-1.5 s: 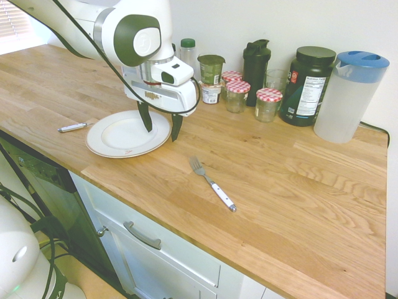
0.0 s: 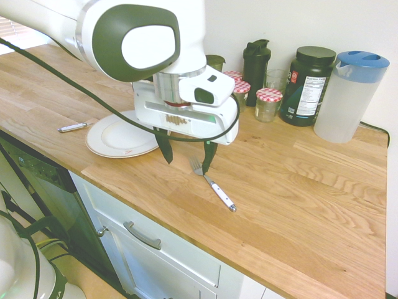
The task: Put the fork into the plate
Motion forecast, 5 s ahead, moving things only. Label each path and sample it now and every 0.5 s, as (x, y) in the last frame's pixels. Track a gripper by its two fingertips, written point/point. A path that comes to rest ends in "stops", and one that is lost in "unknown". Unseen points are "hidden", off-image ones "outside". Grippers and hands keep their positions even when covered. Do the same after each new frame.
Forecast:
fork with white handle: (213, 184) (213, 184) (213, 184) (213, 184) (213, 184) (213, 184) (215, 184) (220, 183) (224, 181) (227, 178) (219, 160)
robot gripper: (169, 164)/(203, 175) (177, 172)/(212, 182) (185, 181)/(222, 189) (193, 189)/(230, 195) (200, 189)/(236, 194) (205, 191)/(240, 196) (208, 191)/(238, 195) (214, 191)/(234, 193) (220, 190)/(231, 191) (223, 187)/(230, 188) (215, 167)/(222, 168)

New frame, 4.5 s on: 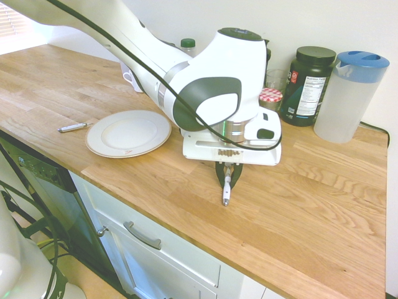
fork with white handle: (228, 179) (221, 162) (185, 127) (154, 111) (139, 106) (132, 108) (133, 114) (133, 119) (134, 121) stops
robot gripper: (223, 188)/(231, 189) (218, 170)/(225, 171) (182, 131)/(188, 132) (151, 115)/(158, 114) (136, 110)/(143, 109) (130, 113)/(136, 112) (131, 121)/(137, 120) (133, 127)/(139, 126) (134, 129)/(140, 127) (135, 131)/(142, 129) (132, 133)/(142, 130)

